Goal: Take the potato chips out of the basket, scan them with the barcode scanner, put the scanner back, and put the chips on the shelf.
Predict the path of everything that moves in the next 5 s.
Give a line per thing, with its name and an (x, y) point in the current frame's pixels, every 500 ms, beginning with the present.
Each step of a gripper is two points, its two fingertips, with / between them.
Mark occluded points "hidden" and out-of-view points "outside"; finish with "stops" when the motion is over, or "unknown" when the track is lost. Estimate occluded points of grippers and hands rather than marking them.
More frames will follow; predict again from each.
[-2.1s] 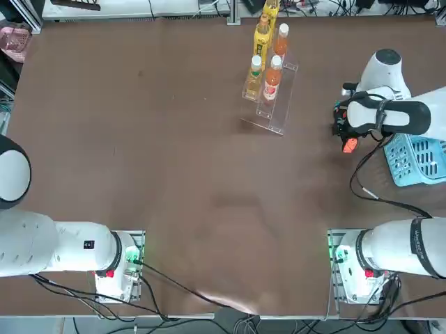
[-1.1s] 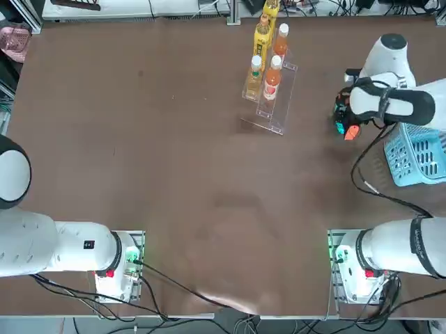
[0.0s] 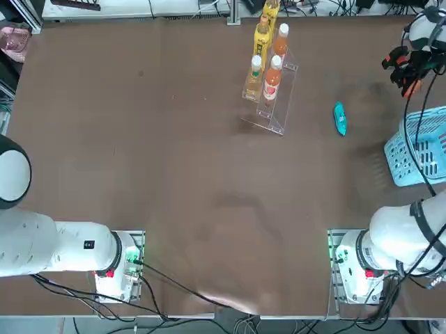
black and orange barcode scanner: (403, 72) (407, 79) (405, 84) (404, 86) (402, 90) (401, 93) stops
right gripper: (398, 79)/(408, 81) (402, 87)/(413, 89) (400, 92)/(411, 94) (399, 95)/(410, 97) (397, 98)/(409, 100) (397, 102)/(408, 103) (393, 104)/(411, 106) (395, 97)/(413, 97) (394, 77)/(410, 78) (367, 86)/(385, 87) (340, 95)/(360, 96)

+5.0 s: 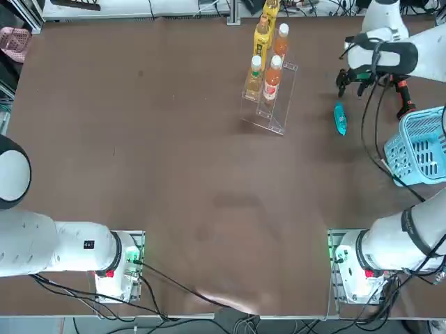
teal potato chips packet: (340, 118) (340, 118) (340, 118) (340, 118) (340, 118) (341, 119) (341, 119) (341, 110) (333, 94) (311, 91) (300, 95)
right gripper: (340, 95)/(360, 96) (335, 106)/(354, 107) (333, 113)/(352, 114) (331, 118)/(350, 118) (330, 120)/(349, 120) (334, 121)/(347, 121) (336, 121)/(346, 121) (335, 112)/(345, 112) (327, 95)/(338, 95) (306, 91)/(316, 93) (294, 95)/(305, 96)

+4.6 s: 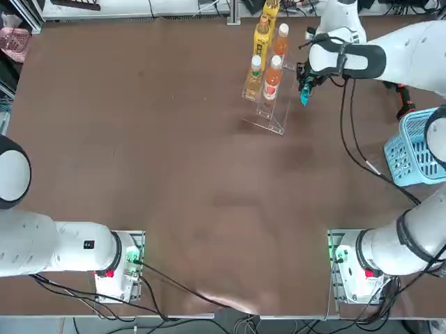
teal potato chips packet: (306, 90) (298, 97) (293, 100) (289, 100) (287, 99) (286, 100) (285, 102) (281, 106) stops
right gripper: (300, 90)/(311, 92) (292, 96)/(302, 97) (287, 99)/(298, 100) (284, 99)/(295, 101) (282, 98)/(292, 100) (281, 98)/(292, 101) (279, 98)/(292, 102) (278, 97)/(293, 103) (280, 93)/(296, 100) (289, 87)/(306, 92) (320, 72)/(338, 75)

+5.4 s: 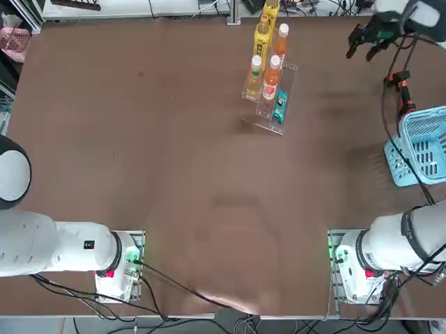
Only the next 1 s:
right gripper: (348, 58)/(368, 61) (382, 25)/(406, 29) (389, 16)/(414, 19)

